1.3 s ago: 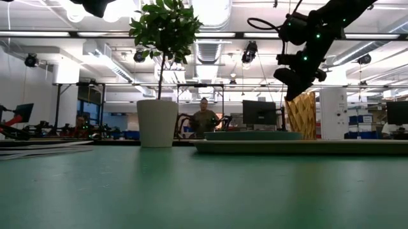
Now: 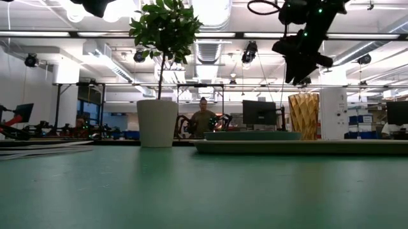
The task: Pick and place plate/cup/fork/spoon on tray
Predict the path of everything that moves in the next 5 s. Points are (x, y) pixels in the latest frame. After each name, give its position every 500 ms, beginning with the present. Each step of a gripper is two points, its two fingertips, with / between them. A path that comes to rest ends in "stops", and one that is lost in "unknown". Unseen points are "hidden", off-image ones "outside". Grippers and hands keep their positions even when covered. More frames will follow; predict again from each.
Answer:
robot's left gripper: (130, 7)/(127, 4) (130, 7)/(127, 4) (130, 7)/(127, 3) (130, 7)/(127, 4) (130, 8)/(127, 5) (131, 10)/(127, 7) (128, 33)/(124, 31) (110, 37)/(106, 35) (94, 35)/(93, 35) (94, 55)/(94, 55) (102, 65)/(102, 65)
robot's right gripper: (288, 80)/(293, 81) (309, 99)/(309, 99) (311, 97)/(311, 97) (312, 98)/(312, 98) (300, 78)/(300, 78) (276, 34)/(276, 34) (304, 27)/(304, 27) (319, 22)/(319, 22) (323, 31)/(323, 31) (329, 51)/(329, 51) (330, 57)/(330, 57)

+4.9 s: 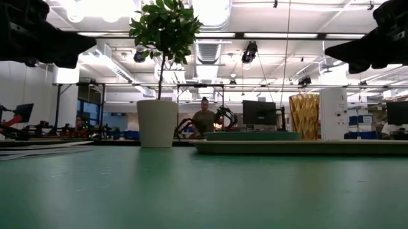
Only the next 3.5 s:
robot's left gripper: (101, 64)/(101, 64) (103, 70)/(103, 70) (105, 76)/(105, 76) (106, 85)/(106, 85) (107, 92)/(107, 92) (108, 100)/(108, 100) (108, 105)/(108, 105) (108, 109)/(108, 109)

